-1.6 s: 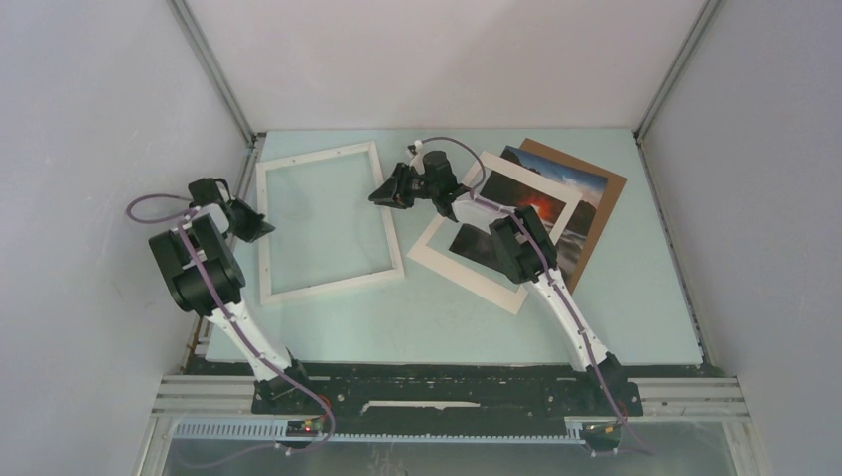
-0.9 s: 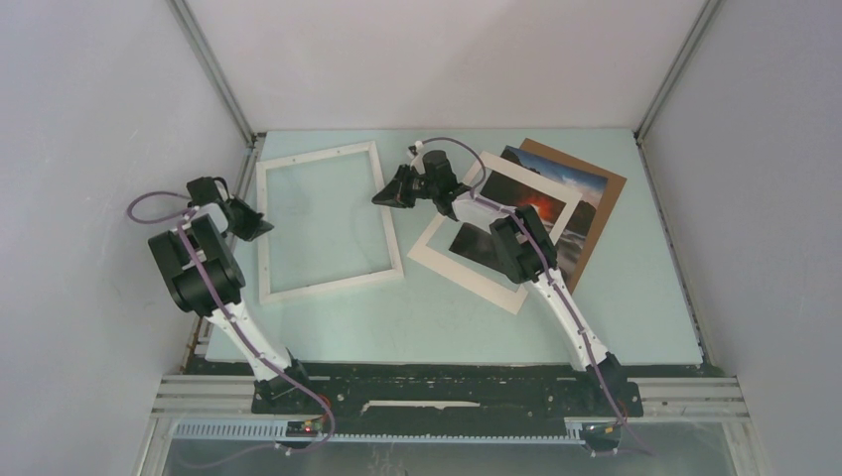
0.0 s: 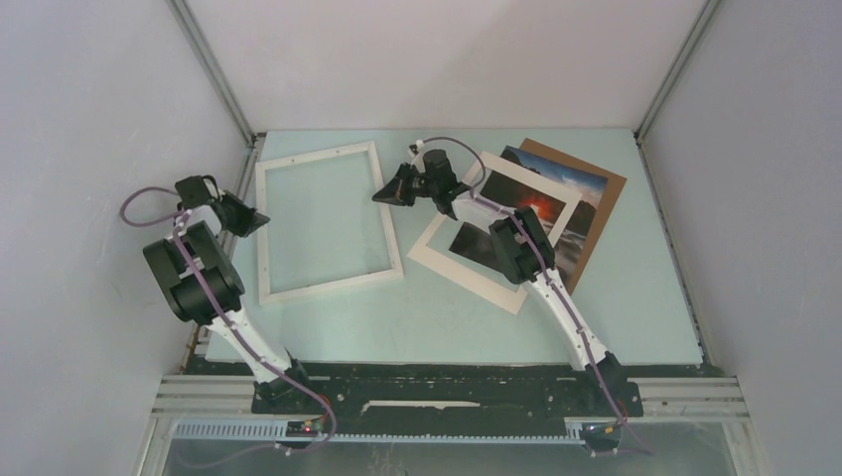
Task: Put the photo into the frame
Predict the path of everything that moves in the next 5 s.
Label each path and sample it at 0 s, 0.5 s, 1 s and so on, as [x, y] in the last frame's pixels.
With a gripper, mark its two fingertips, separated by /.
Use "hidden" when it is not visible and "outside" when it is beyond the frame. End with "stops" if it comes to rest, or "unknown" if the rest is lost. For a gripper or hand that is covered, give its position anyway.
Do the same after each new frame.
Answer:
robot's left gripper: [266, 219]/[266, 219] [261, 222]/[261, 222] [262, 220]/[262, 220] [263, 222]/[263, 222] [262, 224]/[262, 224] [259, 232]/[261, 228] [249, 229]/[260, 214] [270, 236]/[289, 215] [278, 285]/[300, 256] [292, 296]/[308, 263] [292, 288]/[308, 257]
robot's right gripper: [375, 197]/[375, 197] [373, 198]/[373, 198] [374, 198]/[374, 198] [376, 198]/[376, 198] [375, 196]/[375, 196] [375, 196]/[375, 196] [372, 194]/[376, 197] [369, 186]/[389, 196] [389, 196]/[413, 202] [383, 203]/[403, 208] [384, 207]/[402, 212]

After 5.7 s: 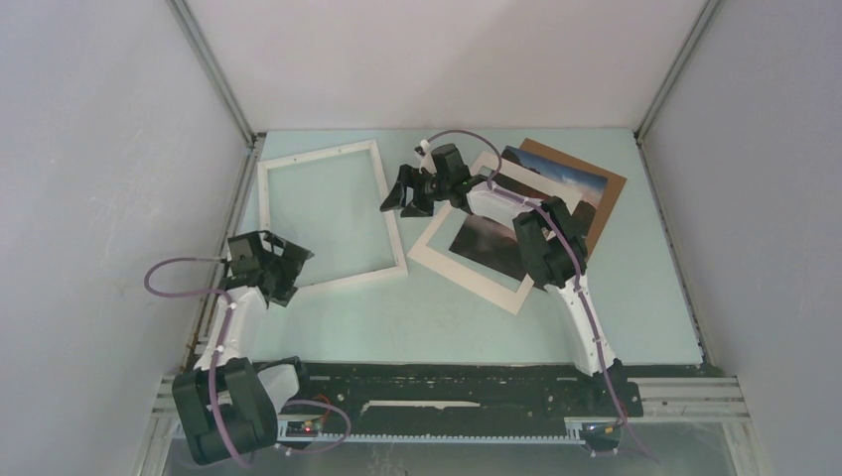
robot's left gripper: [295, 287]/[309, 255] [300, 286]/[313, 254] [297, 286]/[311, 254] [266, 262]/[286, 232] [239, 265]/[255, 234] [251, 264]/[267, 234] [252, 261]/[268, 232] [255, 260]/[271, 230] [257, 255]/[273, 226] [257, 235]/[272, 207] [270, 249]/[285, 220]
robot's right gripper: [383, 208]/[401, 214] [383, 210]/[400, 215] [382, 210]/[400, 216] [389, 220]/[406, 224] [391, 221]/[403, 221] [386, 221]/[396, 221] [384, 224]/[392, 224] [371, 226]/[380, 226] [384, 169]/[401, 171] [383, 197]/[397, 200] [391, 233]/[405, 238]

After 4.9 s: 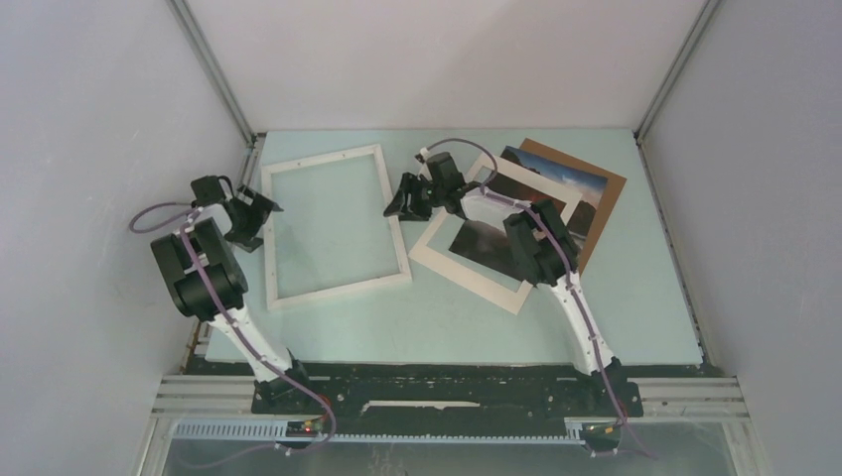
white picture frame: [331, 226] [338, 245] stops
robot's left gripper: [267, 239]/[281, 210] [267, 257]/[283, 227] [263, 243]/[279, 215] [265, 240]/[280, 211] [269, 243]/[284, 214] [269, 241]/[285, 213] [266, 221]/[289, 195] [412, 215]/[442, 208] [466, 270]/[496, 268] stops
robot's right gripper: [385, 214]/[398, 218] [388, 222]/[410, 224] [380, 186]/[398, 187] [379, 185]/[396, 187] [376, 183]/[391, 186] [374, 181]/[398, 184] [425, 175]/[450, 180] [530, 244]/[552, 258] [533, 279]/[551, 297] [529, 276]/[541, 293] [526, 270]/[533, 285]

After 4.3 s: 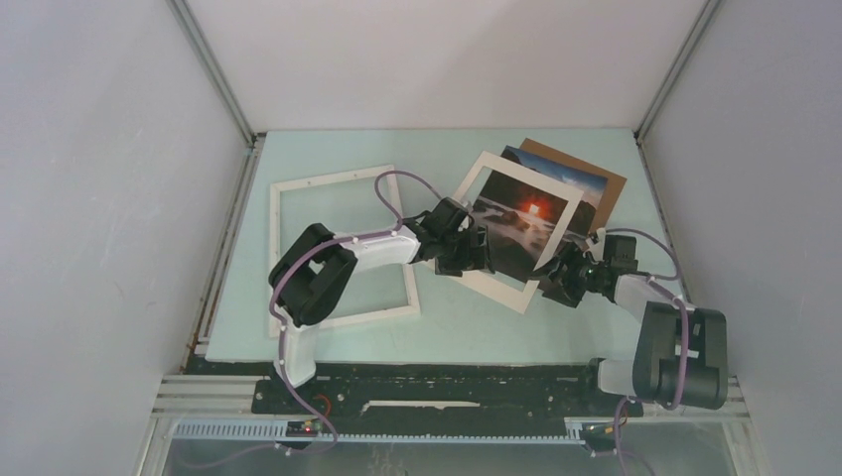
cream mat board: [501, 229] [501, 227] [500, 224] [500, 222] [501, 218] [501, 216] [503, 219] [508, 214] [505, 209] [440, 219] [374, 229]
robot's left gripper: [462, 273]/[493, 270] [463, 273]/[492, 268] [463, 273]/[492, 268] [463, 273]/[492, 268] [460, 273]/[490, 269] [474, 252]/[506, 278] [471, 254]/[499, 283] [491, 253]/[501, 265] [483, 244]/[483, 244] [395, 180]/[395, 180] [313, 233]/[313, 233]
robot's right gripper: [530, 275]/[543, 292] [525, 270]/[535, 286] [525, 266]/[530, 278] [524, 266]/[525, 280] [516, 260]/[517, 262] [516, 252]/[516, 252] [510, 262]/[510, 262] [512, 256]/[512, 256] [529, 200]/[538, 213] [544, 180]/[564, 193] [462, 248]/[483, 260]

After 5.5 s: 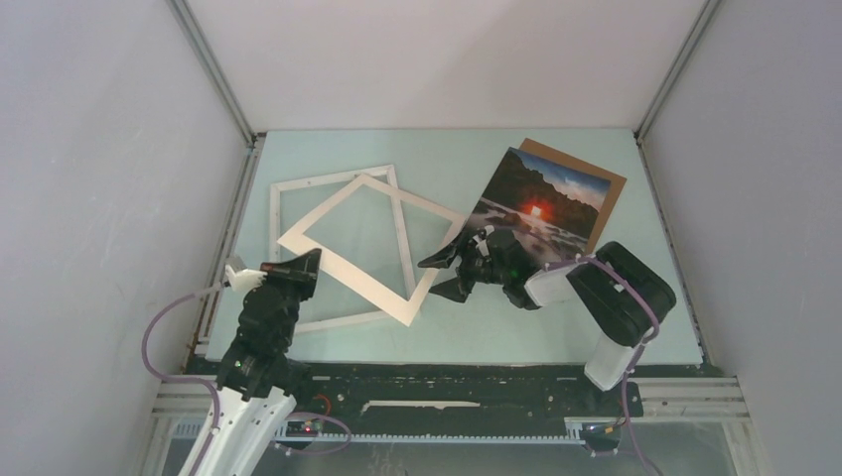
cream mat board: [376, 241] [376, 243] [370, 244] [363, 245] [352, 244] [344, 243] [338, 244] stops
robot's left gripper: [316, 249]/[316, 249] [314, 253]/[314, 253] [299, 287]/[312, 260] [258, 304]/[281, 272] [254, 283]/[282, 255] [256, 276]/[285, 249] [260, 273]/[290, 246] [262, 270]/[292, 243] [263, 268]/[292, 241] [263, 263]/[293, 237] [266, 259]/[297, 234]
robot's right gripper: [420, 264]/[429, 287] [421, 266]/[423, 273] [414, 256]/[414, 256] [409, 243]/[409, 243] [394, 239]/[394, 239] [390, 241]/[390, 241] [379, 235]/[379, 235] [377, 238]/[377, 238] [377, 240]/[377, 240] [382, 240]/[394, 242] [390, 241]/[406, 241]

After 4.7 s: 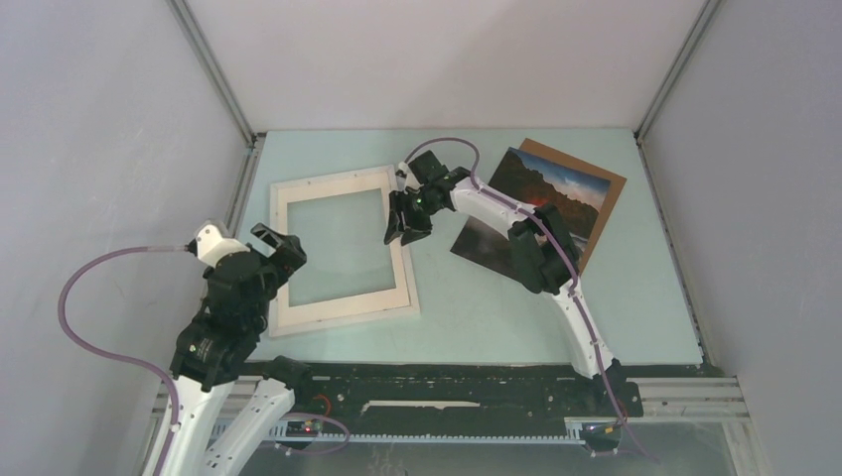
sunset photo: [533, 220] [533, 220] [533, 220] [533, 220] [533, 220] [534, 221] [535, 222] [526, 214] [517, 210] [510, 206] [510, 206]
robot's left gripper: [262, 262]/[293, 236] [277, 259]/[309, 235] [331, 249]/[362, 233] [461, 236]/[492, 233] [487, 246]/[517, 237] [484, 251]/[511, 235] [485, 251]/[512, 235] [485, 251]/[512, 235] [484, 250]/[511, 235] [479, 251]/[506, 236] [475, 249]/[502, 234]
robot's right gripper: [387, 242]/[401, 243] [402, 238]/[418, 239] [462, 243]/[481, 246] [547, 259]/[562, 276] [569, 272]/[579, 292] [561, 278]/[570, 298] [555, 274]/[562, 291] [561, 255]/[566, 271] [568, 246]/[570, 263] [573, 226]/[576, 243] [578, 215]/[586, 234]

